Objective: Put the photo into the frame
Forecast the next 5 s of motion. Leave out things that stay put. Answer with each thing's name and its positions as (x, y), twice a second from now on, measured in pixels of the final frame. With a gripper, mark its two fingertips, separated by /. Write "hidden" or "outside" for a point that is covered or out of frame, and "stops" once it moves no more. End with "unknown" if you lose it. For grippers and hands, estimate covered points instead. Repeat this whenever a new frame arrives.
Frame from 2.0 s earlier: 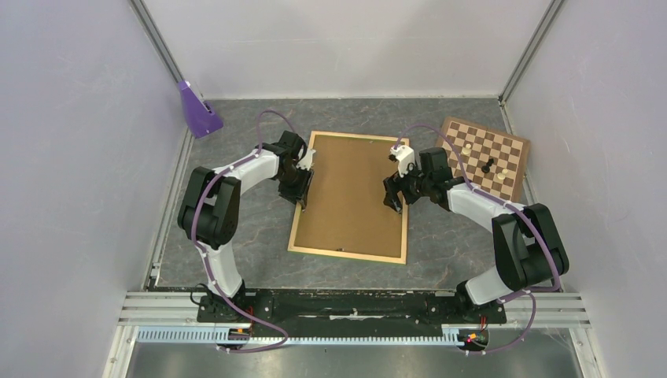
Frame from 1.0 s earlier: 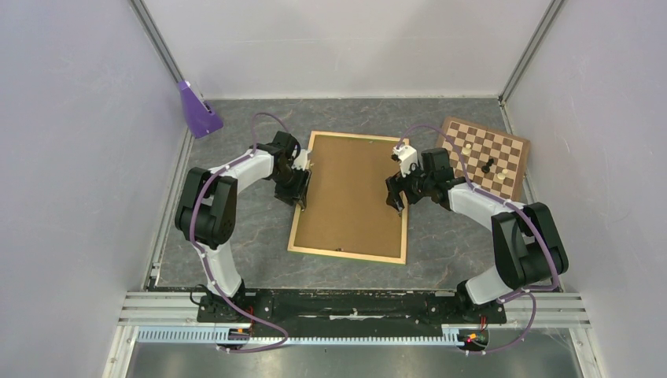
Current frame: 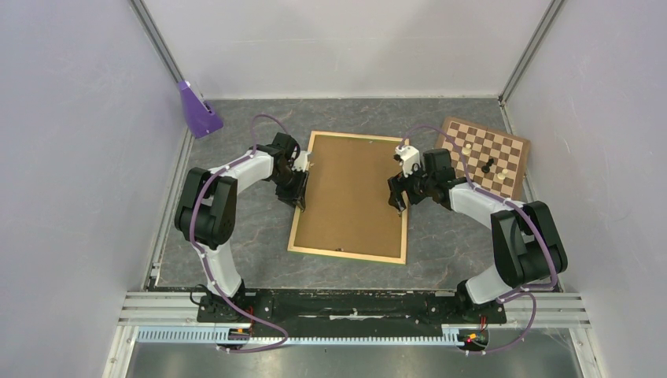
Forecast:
robot's right gripper: (389, 202)/(405, 189) (389, 202)/(406, 190) (394, 195)/(414, 187) (396, 185)/(408, 182) (401, 181)/(406, 180) stops

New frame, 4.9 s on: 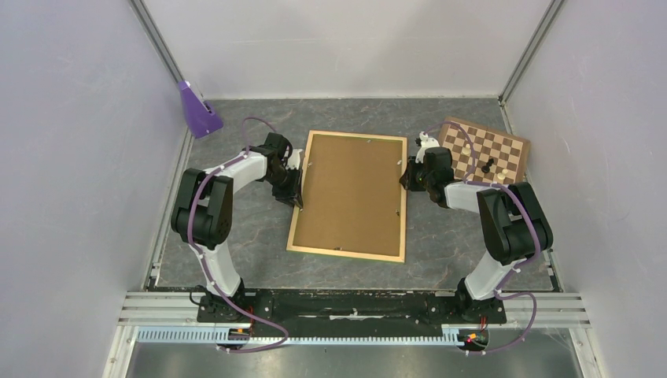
robot's left gripper: (296, 205)/(301, 206) (297, 206)/(301, 206) (296, 209)/(305, 209) (296, 210)/(307, 210) (290, 195)/(305, 200) (294, 183)/(298, 202) (310, 198)/(297, 218) (308, 205)/(294, 221) (306, 209)/(294, 222) stops

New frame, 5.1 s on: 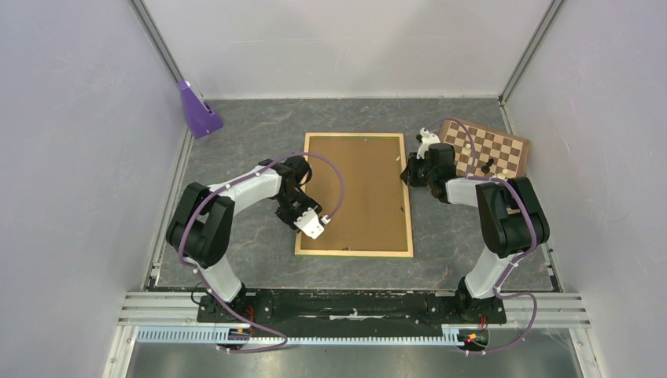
robot's left gripper: (306, 212)/(295, 223) (307, 213)/(297, 222) (306, 214)/(297, 222) (306, 214)/(297, 222) (306, 215)/(298, 224) (307, 215)/(299, 223) (308, 214)/(297, 225) (307, 215)/(299, 223) (306, 215)/(299, 222) (310, 209)/(295, 227) (301, 185)/(299, 208)

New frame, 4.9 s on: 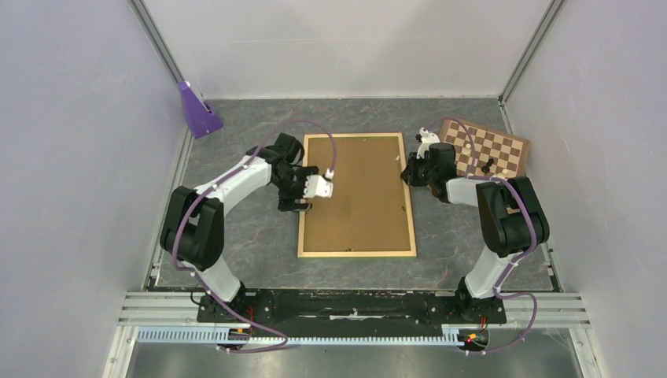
wooden picture frame: (355, 194) (356, 196) (356, 199) (353, 200) (341, 195) (328, 187) (326, 181) stops
robot's left gripper: (303, 188)/(298, 211) (292, 188)/(310, 199) (300, 193)/(310, 197) (303, 191)/(308, 193) (297, 174)/(300, 178) (294, 141)/(297, 151) (286, 125)/(295, 142) (281, 125)/(296, 140) (283, 143)/(299, 156) (284, 146)/(301, 158) (281, 151)/(298, 164)
robot's right gripper: (403, 175)/(407, 175) (404, 178)/(407, 178) (402, 182)/(406, 181) (392, 185)/(408, 180) (380, 192)/(395, 181) (370, 204)/(381, 189) (369, 160)/(384, 148) (380, 138)/(392, 130) (383, 147)/(392, 141) (386, 149)/(392, 145) (388, 150)/(391, 147)

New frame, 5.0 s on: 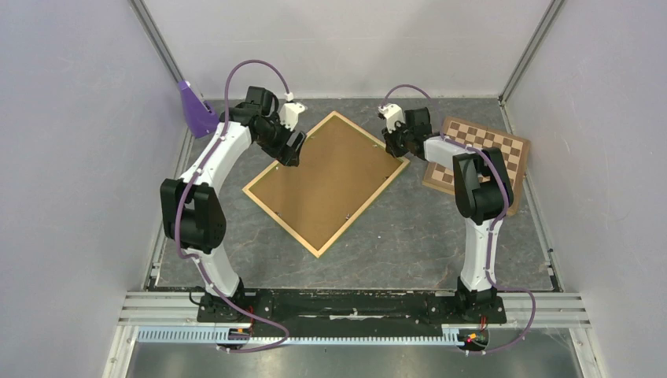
wooden picture frame: (326, 180) (329, 189) (332, 197) (335, 203) stops
robot's left gripper: (280, 151)/(298, 164) (260, 183)/(281, 189) (252, 196)/(274, 202) (252, 214)/(273, 219) (254, 212)/(274, 217) (253, 211)/(272, 215) (259, 212)/(269, 214) (255, 212)/(274, 216) (254, 212)/(273, 215) (255, 213)/(272, 216) (260, 214)/(271, 216)
robot's right gripper: (388, 150)/(391, 147) (397, 170)/(400, 168) (402, 186)/(405, 185) (406, 198)/(409, 197) stops

